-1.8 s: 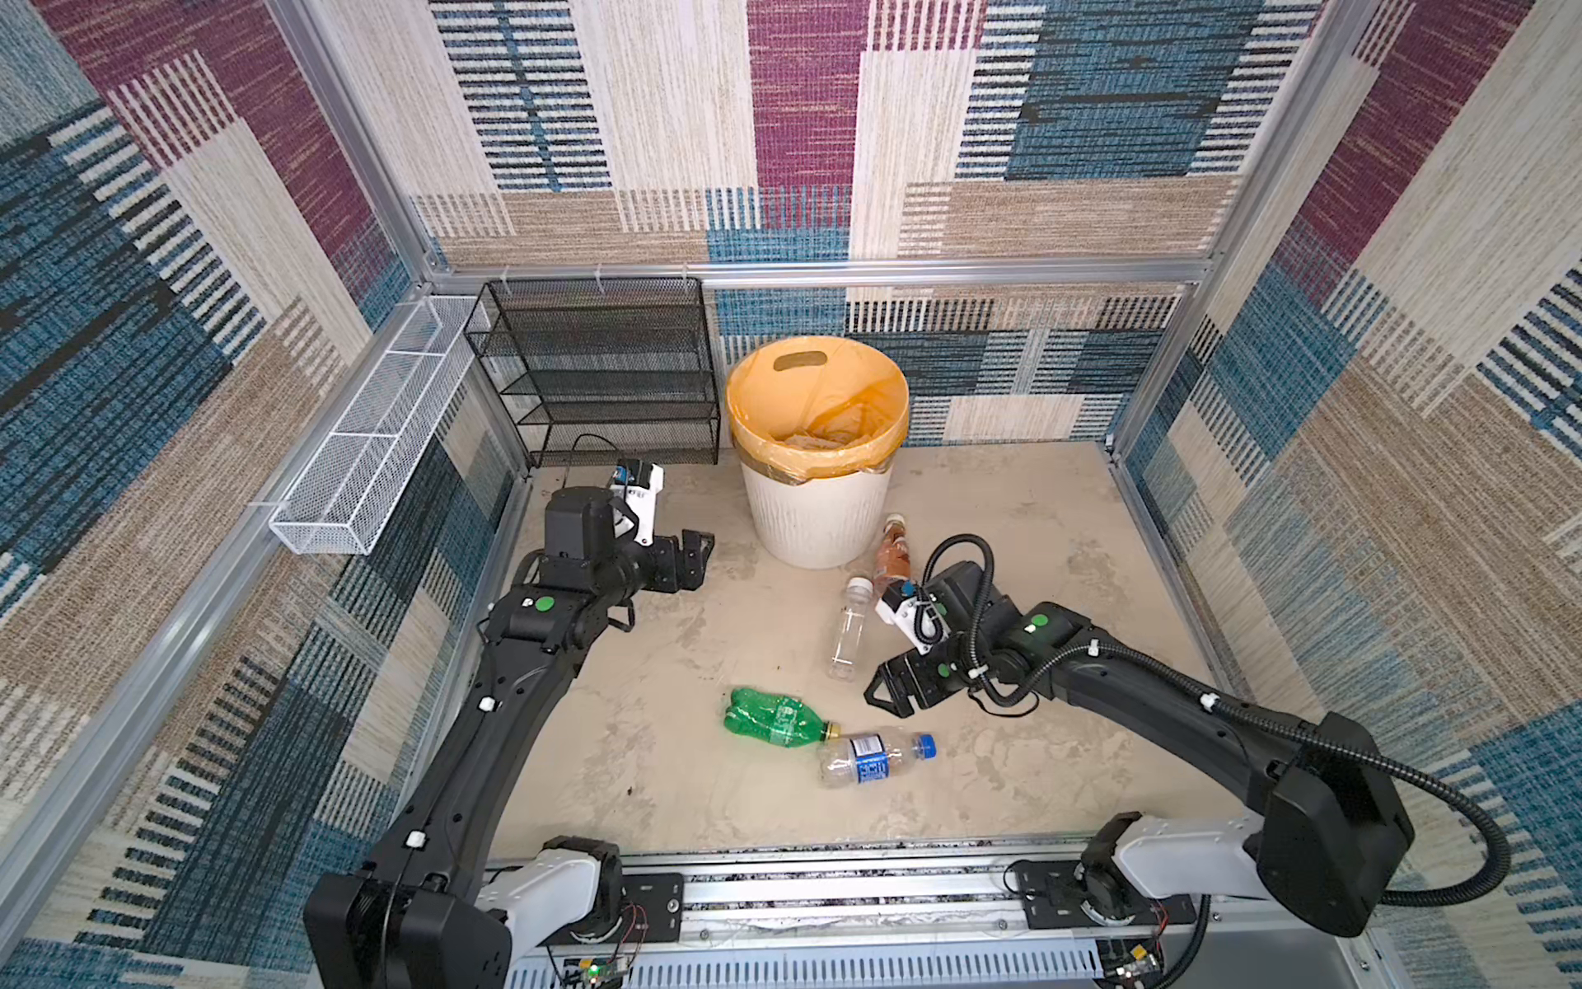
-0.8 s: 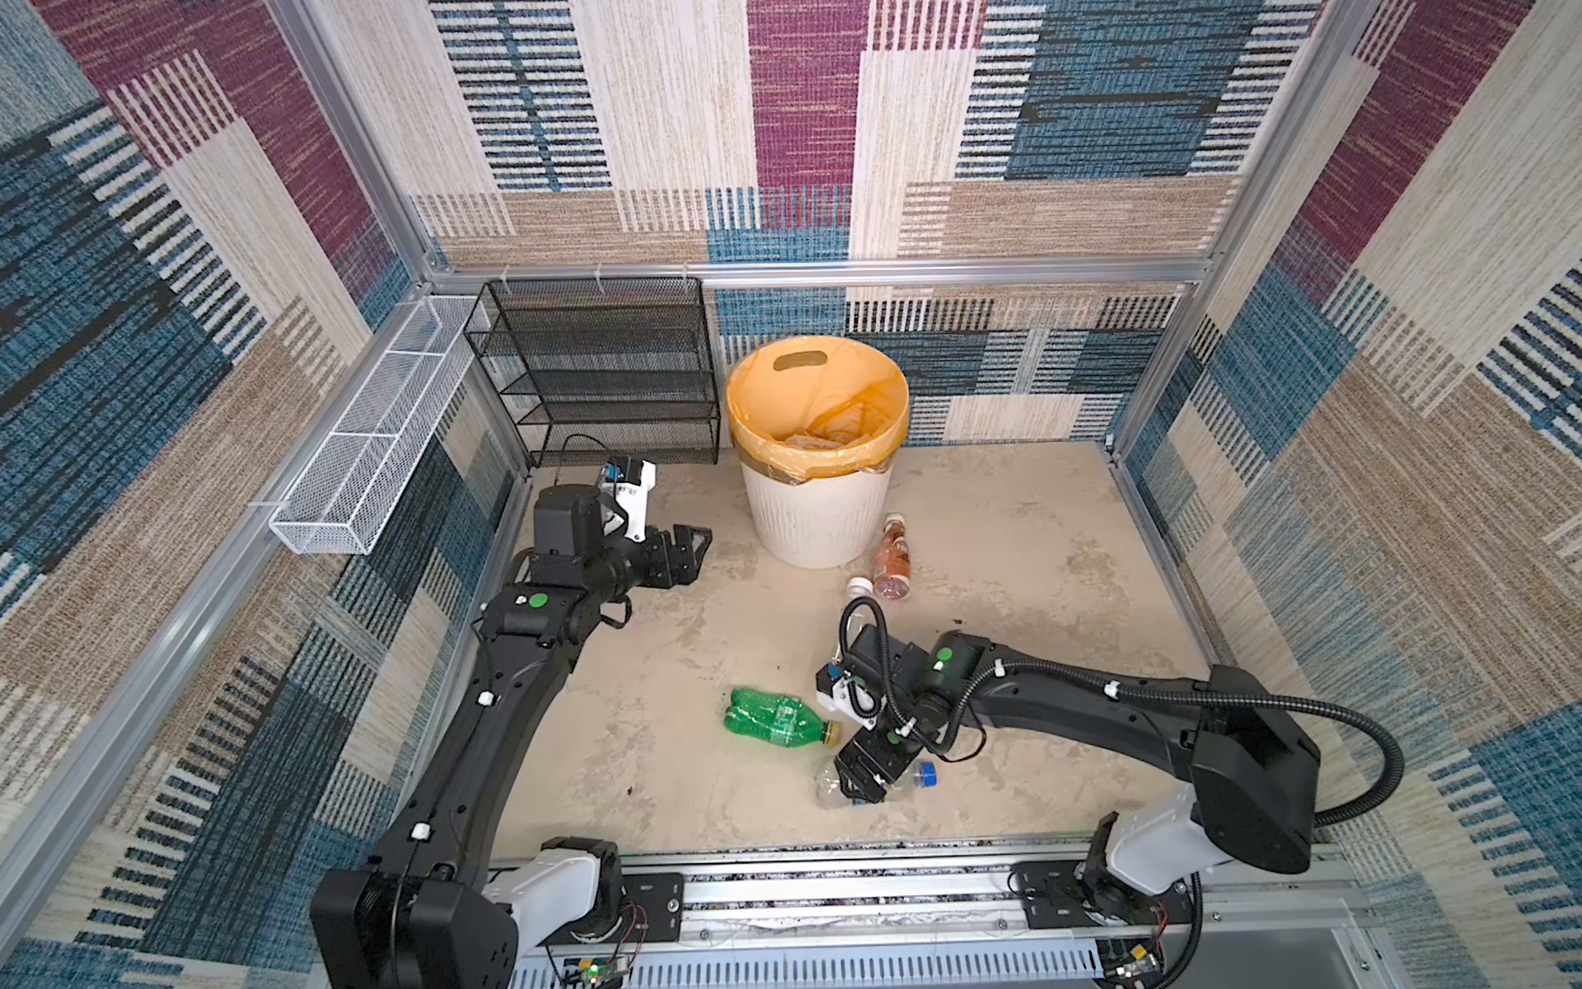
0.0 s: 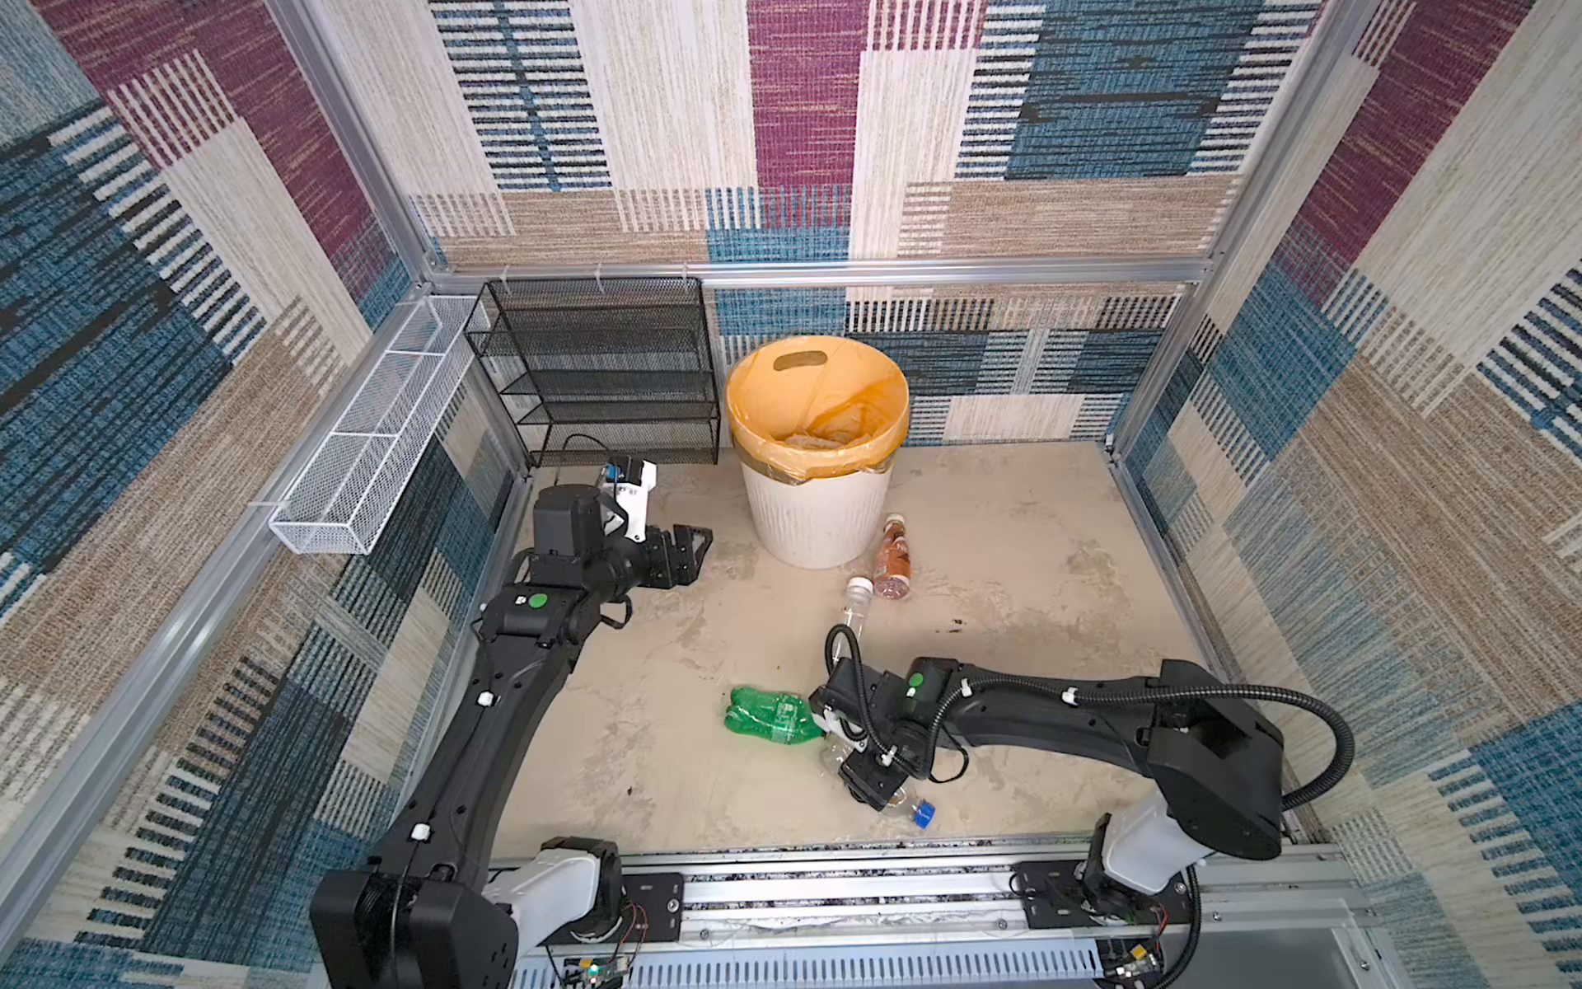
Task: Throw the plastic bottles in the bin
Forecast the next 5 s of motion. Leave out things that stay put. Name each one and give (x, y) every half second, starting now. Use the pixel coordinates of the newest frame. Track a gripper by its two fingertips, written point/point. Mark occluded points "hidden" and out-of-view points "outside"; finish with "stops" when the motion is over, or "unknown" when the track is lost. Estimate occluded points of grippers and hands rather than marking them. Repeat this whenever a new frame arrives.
clear bottle with blue label and cap: (885, 789) (889, 736) (977, 468) (932, 360) (818, 420) stops
green bottle with yellow cap: (779, 717) (779, 717) (779, 717) (779, 717) (779, 717) (779, 717) (779, 717) (784, 722) (798, 715) (739, 618) (645, 618)
left gripper: (712, 532)/(697, 576) (714, 536)/(699, 578) (745, 587)/(719, 632) (773, 652)/(739, 695) (788, 699)/(757, 743) (790, 707)/(773, 754) (786, 705)/(778, 747) (780, 707)/(779, 747) (779, 700)/(788, 737) (722, 623)/(749, 643) (628, 633)/(672, 628)
right gripper: (845, 771)/(873, 806) (861, 721)/(890, 756) (944, 468)/(992, 495) (940, 293)/(976, 338) (927, 344)/(935, 410) (976, 467)/(985, 525) (969, 501)/(981, 555) (970, 501)/(983, 555) (974, 497)/(984, 554) (957, 509)/(969, 559) (942, 519)/(954, 566)

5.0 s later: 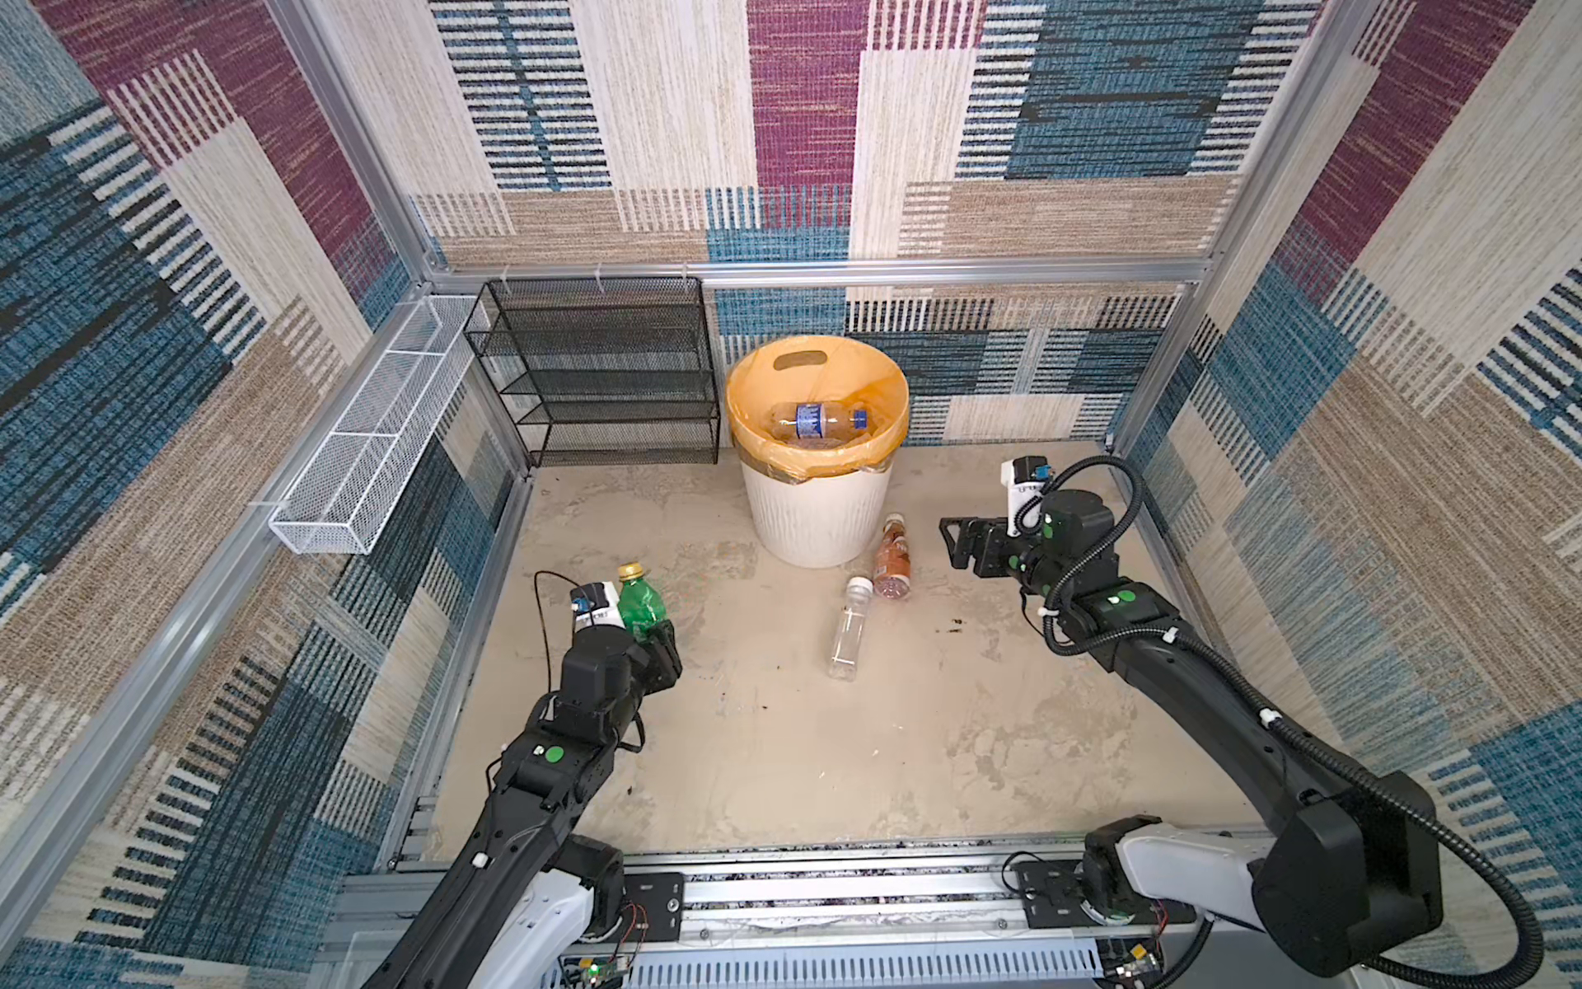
green bottle with yellow cap: (645, 618) (697, 394) (786, 399) (838, 434) stops
clear bottle with white cap: (850, 628) (850, 628) (850, 628) (850, 628) (850, 628) (850, 628) (853, 628) (855, 629) (856, 629) (863, 611) (934, 557)
left gripper: (628, 633)/(672, 628) (698, 400)/(718, 428) (719, 376)/(719, 421) (710, 463)/(703, 511) (689, 540)/(685, 583) stops
right gripper: (942, 519)/(954, 566) (934, 527)/(948, 572) (935, 532)/(948, 577) (907, 563)/(918, 603) (855, 602)/(861, 636) (834, 613)/(835, 647) (838, 617)/(841, 652) (841, 617)/(846, 651) (840, 619)/(846, 655) (850, 610)/(859, 648) (922, 563)/(939, 606)

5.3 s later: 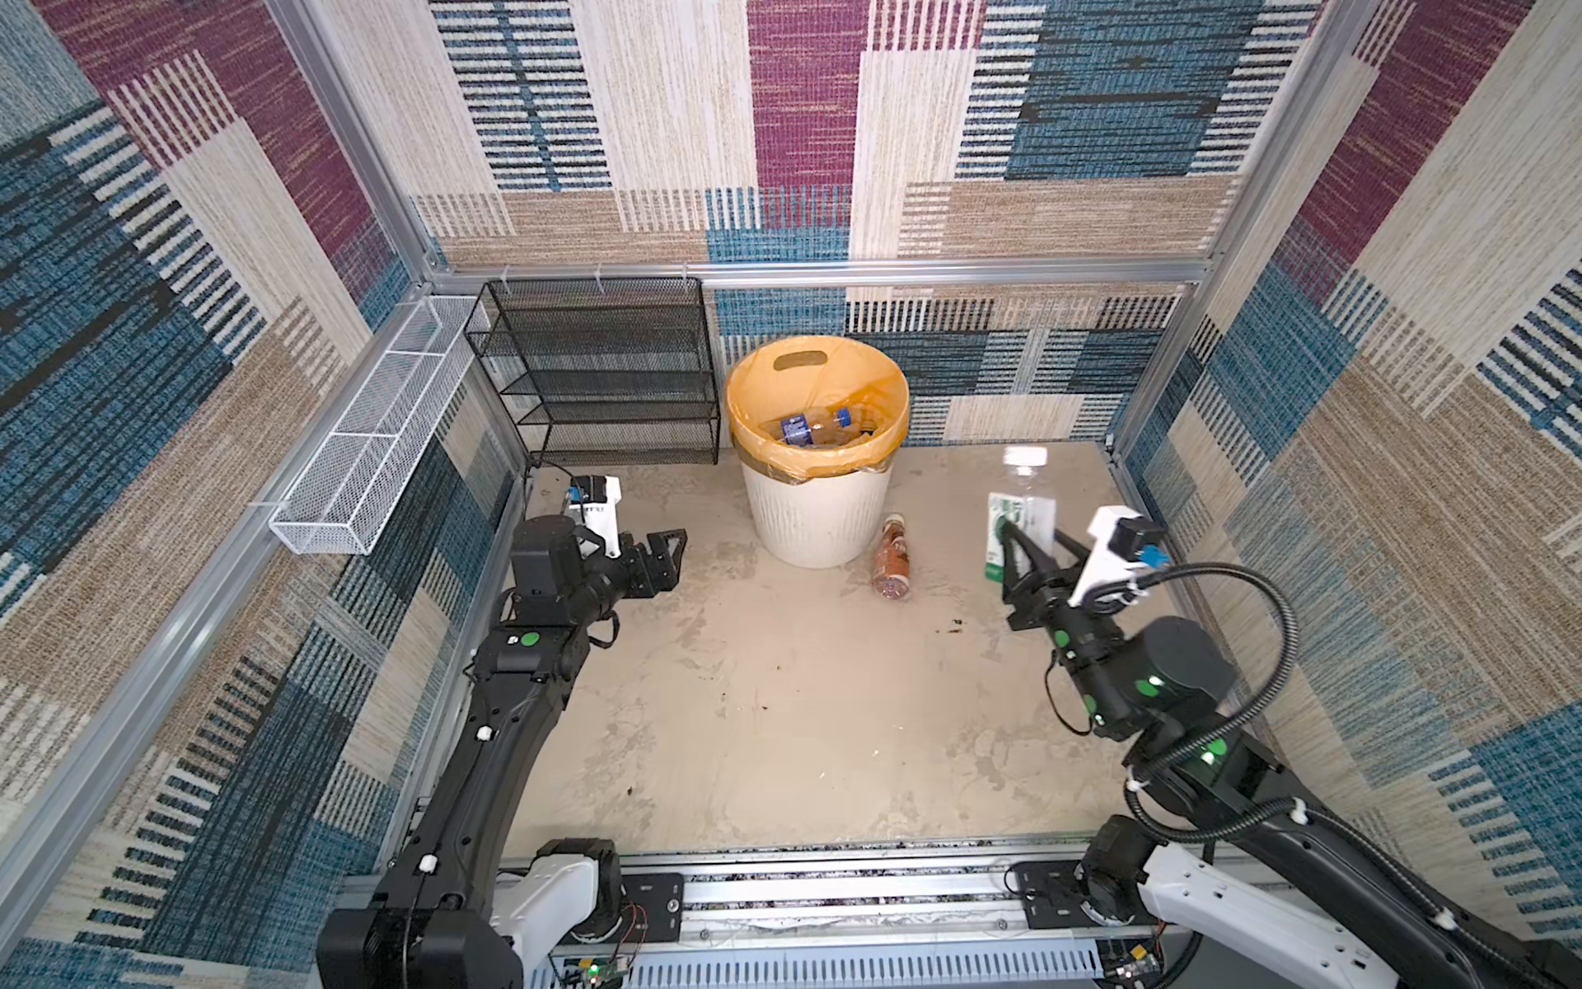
clear bottle with white cap: (1018, 519) (838, 349) (794, 428) stops
brown-orange bottle: (892, 559) (892, 559) (892, 559) (892, 559) (892, 559) (892, 559) (900, 554) (905, 557) (917, 556) (972, 534) (1092, 490)
right gripper: (1004, 522)/(1028, 571) (840, 304)/(858, 373) (902, 368)/(910, 425) (929, 506)/(930, 550) (905, 549)/(902, 588) (883, 543)/(883, 577) (895, 554)/(895, 588) (892, 549)/(896, 585) (902, 548)/(907, 583) (953, 534)/(965, 569) (1066, 483)/(1122, 509)

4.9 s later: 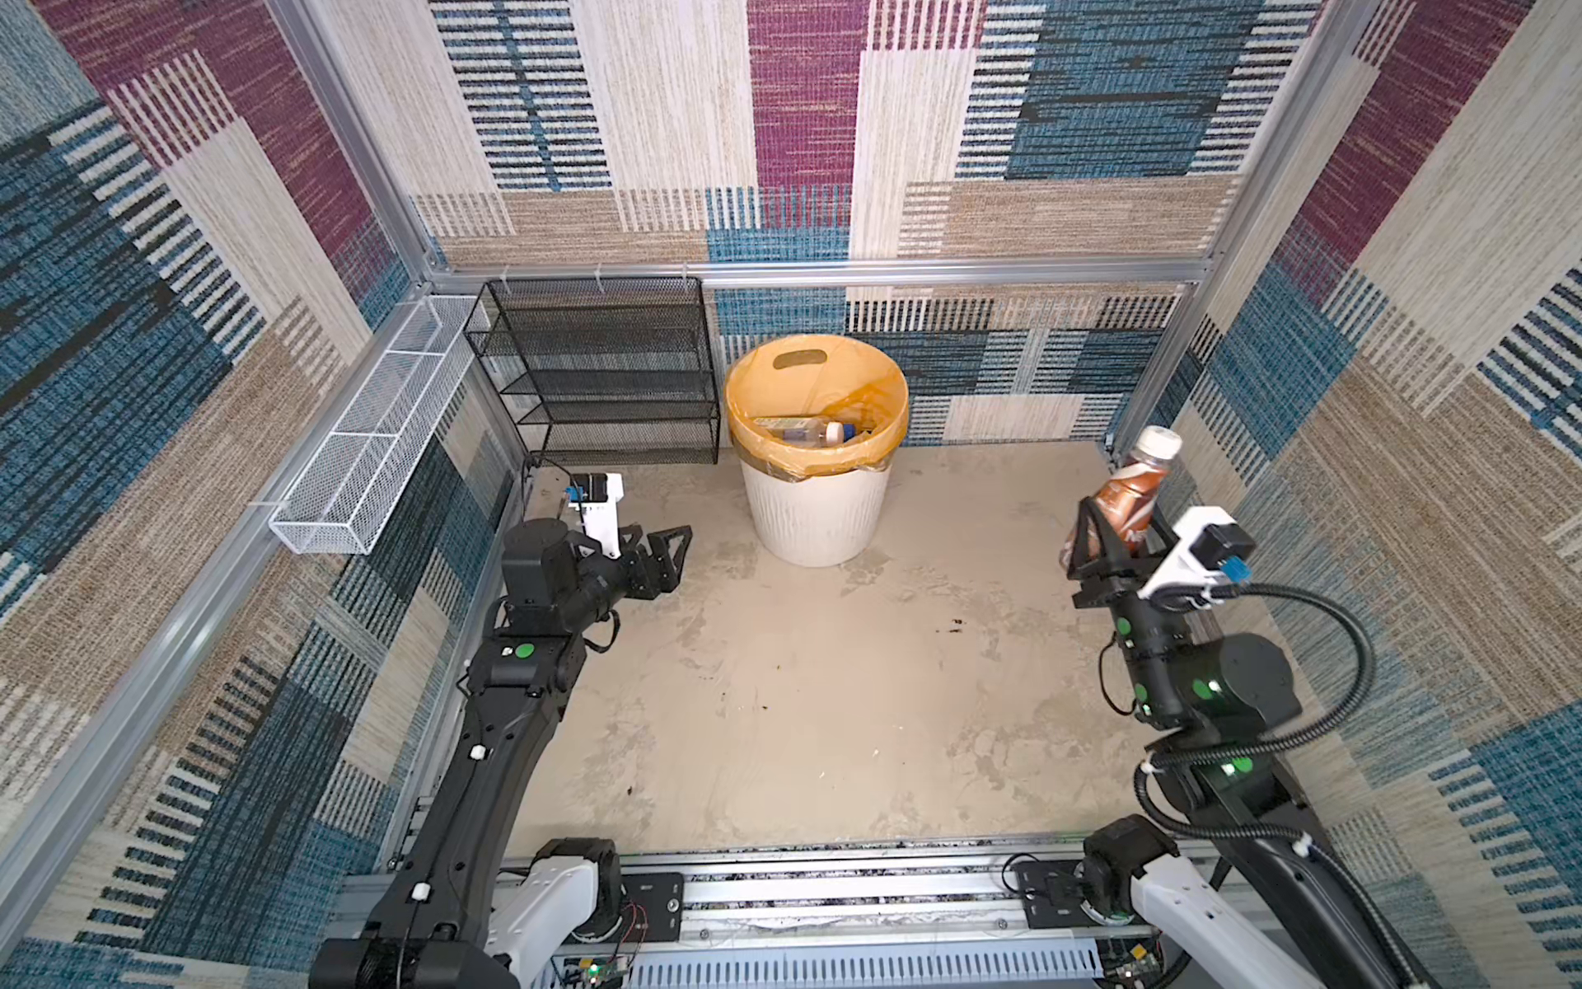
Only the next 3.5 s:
brown-orange bottle: (1120, 504) (910, 398) (791, 395) (784, 405) stops
left gripper: (692, 527)/(677, 581) (690, 525)/(676, 583) (689, 524)/(674, 584) (678, 543)/(670, 598) (647, 595)/(662, 639) (633, 596)/(654, 641) (644, 588)/(659, 633) (650, 584)/(663, 628)
right gripper: (1088, 502)/(1147, 524) (927, 361)/(956, 409) (927, 328)/(938, 390) (1008, 467)/(1005, 523) (1052, 583)/(1030, 630) (1058, 586)/(1033, 633) (1038, 575)/(1022, 625) (1026, 569)/(1016, 621)

